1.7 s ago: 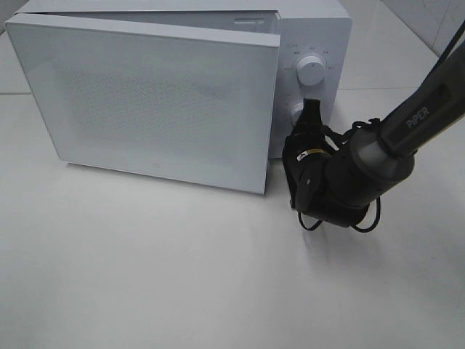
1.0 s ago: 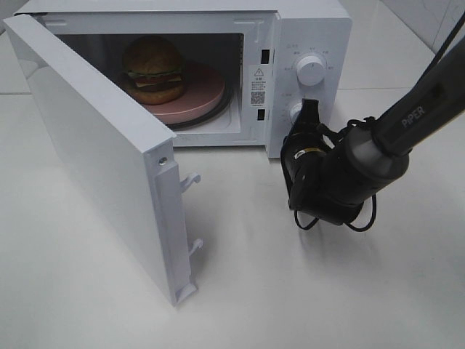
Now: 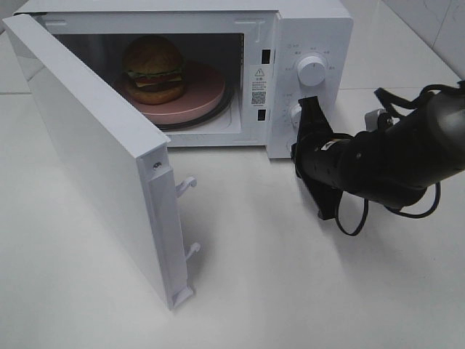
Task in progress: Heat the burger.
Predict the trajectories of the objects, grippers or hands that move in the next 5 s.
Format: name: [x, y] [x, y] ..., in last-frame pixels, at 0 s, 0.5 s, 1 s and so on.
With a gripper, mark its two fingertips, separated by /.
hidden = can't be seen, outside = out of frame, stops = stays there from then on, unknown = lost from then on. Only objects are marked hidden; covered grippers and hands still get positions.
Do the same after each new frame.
right gripper: [299, 148]/[299, 154] [268, 131]/[284, 168] [266, 125]/[286, 175] [282, 125]/[300, 178] [299, 125]/[314, 181] [301, 122]/[313, 177] [294, 118]/[301, 169] [264, 114]/[271, 161] [226, 111]/[233, 155] [199, 104]/[202, 146] [191, 101]/[193, 142]

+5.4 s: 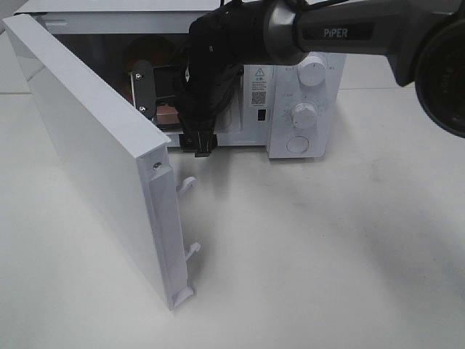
burger: [153, 71] [153, 71] [164, 67] [163, 68] [158, 76] [155, 83] [156, 85] [163, 93] [187, 103] [224, 114] [265, 129]
pink plate: [169, 92] [169, 92] [177, 92] [175, 93] [172, 100] [171, 106] [172, 108] [179, 116] [204, 129] [243, 146] [285, 168]
right gripper: [185, 98]/[185, 138] [185, 97]/[185, 133] [187, 104]/[187, 113] [187, 104]/[187, 113] [190, 110]/[190, 119] [195, 114]/[195, 123] [206, 116]/[206, 125] [222, 125]/[222, 135] [256, 143]/[254, 153] [302, 168]/[299, 178] [352, 199]/[347, 211]

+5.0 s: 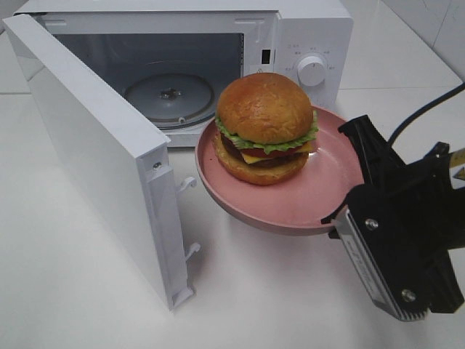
burger: [265, 129] [328, 132] [409, 126] [464, 127] hidden hidden hidden hidden hidden hidden hidden
pink plate: [285, 168] [350, 176] [425, 173] [464, 169] hidden hidden hidden hidden hidden [464, 250] [464, 250]
right gripper: [352, 199]/[347, 211] [422, 214]/[416, 227] [459, 212]/[458, 224] outside outside [464, 251]/[464, 262] [464, 257]/[464, 268] [464, 261]/[464, 273] [463, 257]/[458, 277] [456, 250]/[447, 282] [439, 222]/[431, 263]

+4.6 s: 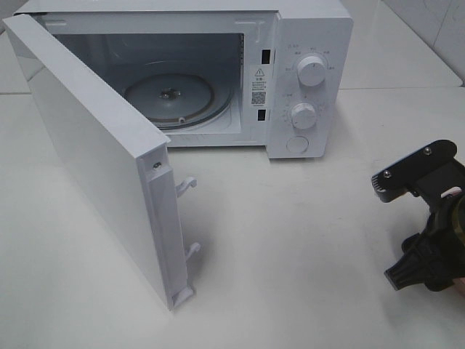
right gripper: [449, 244]/[440, 285] [436, 214]/[427, 255] [429, 198]/[420, 238] outside outside outside outside outside outside outside outside

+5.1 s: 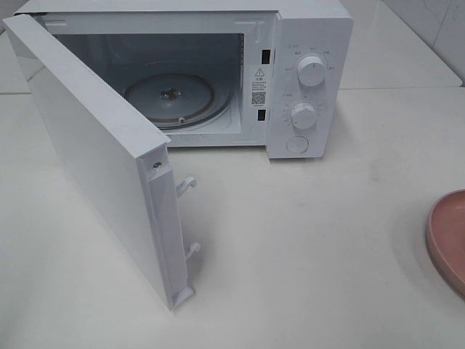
white microwave door: [102, 153] [102, 153] [102, 153] [102, 153] [102, 153] [111, 147] [130, 131] [148, 110] [152, 98] [153, 90] [153, 87]
left gripper: outside outside outside outside outside [50, 126]/[55, 134] [100, 108]/[106, 115] [138, 82]/[144, 88] [176, 72]/[183, 77] [210, 66]/[217, 71] [228, 64]/[235, 68]

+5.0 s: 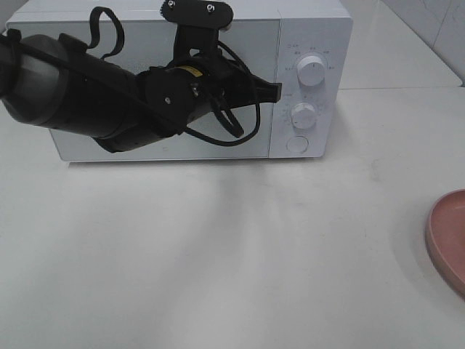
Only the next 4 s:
left gripper: [228, 64]/[235, 68] [225, 71]/[233, 76] [240, 132]/[254, 138] [262, 200]/[270, 209] [133, 198]/[139, 206] [44, 189]/[48, 198] outside outside outside

